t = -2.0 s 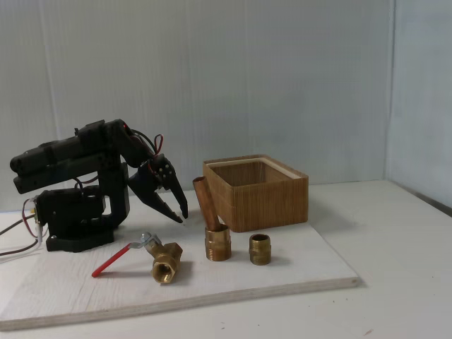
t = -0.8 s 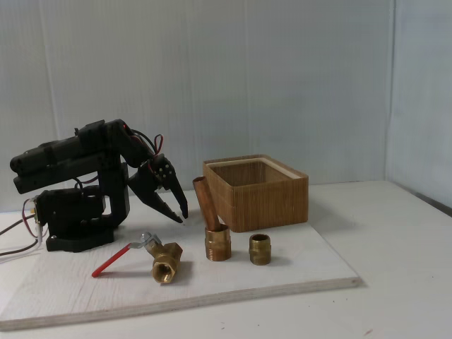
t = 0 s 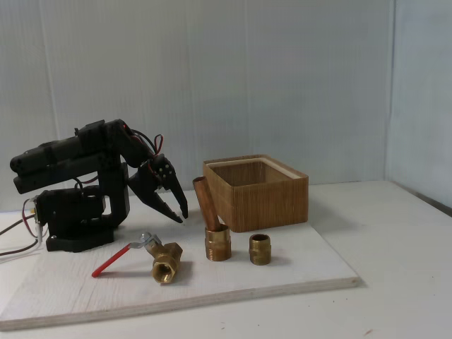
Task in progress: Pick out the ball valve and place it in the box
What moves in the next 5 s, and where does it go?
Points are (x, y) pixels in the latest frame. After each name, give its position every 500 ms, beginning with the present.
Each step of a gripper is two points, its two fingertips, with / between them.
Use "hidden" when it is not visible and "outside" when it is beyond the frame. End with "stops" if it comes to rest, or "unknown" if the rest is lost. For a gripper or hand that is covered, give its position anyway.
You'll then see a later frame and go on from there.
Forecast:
gripper: (185, 222)/(185, 222) (187, 217)/(187, 217) (198, 143)/(198, 143) (184, 129)/(185, 129) (181, 147)/(181, 147) (154, 175)/(155, 175) (123, 190)/(124, 189) (123, 211)/(139, 202) (124, 225)/(142, 214) (128, 245)/(151, 234) (127, 251)/(152, 240)

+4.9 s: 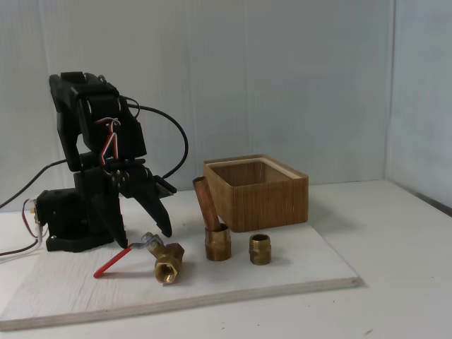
gripper: (127, 251)/(152, 240) (123, 246)/(148, 234) (127, 243)/(153, 231) (138, 247)/(162, 236) (142, 252)/(166, 240) (142, 252)/(166, 241) (145, 261)/(168, 250) (145, 261)/(169, 250) (147, 259)/(171, 248) (148, 259)/(172, 247) (149, 264)/(172, 251)

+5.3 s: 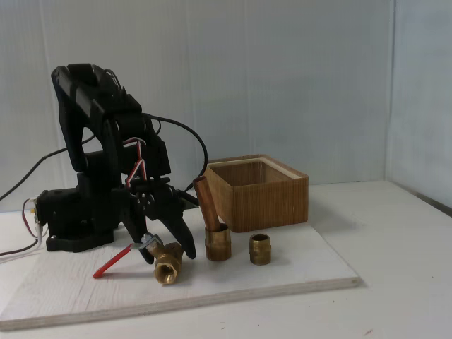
brass ball valve with red handle: (147, 259) (144, 263) (144, 263) (145, 260) (143, 257) (139, 254) (140, 234) (141, 209) (143, 184) (173, 172) (192, 155)
gripper: (150, 267)/(175, 253) (148, 267)/(174, 254) (148, 269)/(170, 259) (150, 269)/(162, 263) (149, 268)/(157, 264) (146, 263)/(154, 259) (143, 237)/(151, 233) (146, 213)/(154, 210) (155, 188)/(161, 185) (182, 175)/(185, 173) (200, 160)/(201, 158)

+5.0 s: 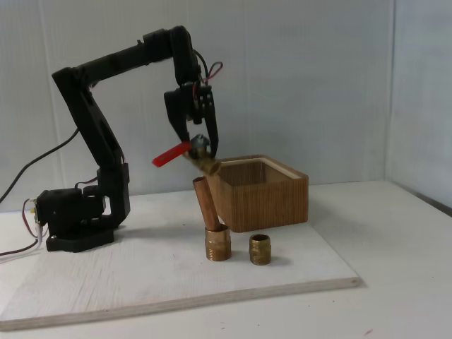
brass ball valve with red handle: (192, 155) (213, 131) (225, 138) (237, 144) (242, 154) (241, 163) (243, 174) (246, 180) (245, 182) stops
gripper: (200, 160)/(201, 158) (221, 135)/(220, 133) (253, 151)/(250, 150) (256, 151)/(250, 151) (244, 153)/(237, 153) (248, 163)/(241, 163) (248, 180)/(241, 179) (253, 181)/(246, 181) (248, 188)/(241, 187) stops

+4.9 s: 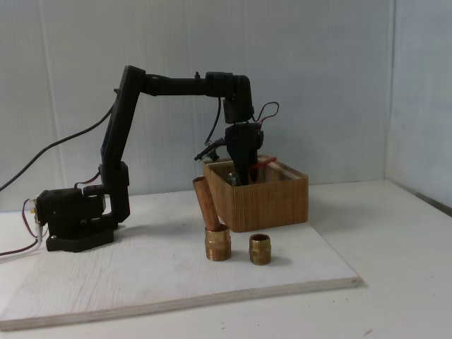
gripper: (250, 187)/(238, 187) (256, 187)/(235, 186) (259, 159)/(238, 160) (269, 134)/(250, 137) (235, 99)/(235, 99) (199, 131)/(198, 131) (193, 171)/(193, 171) (200, 200)/(200, 200) (195, 215)/(195, 215) stops

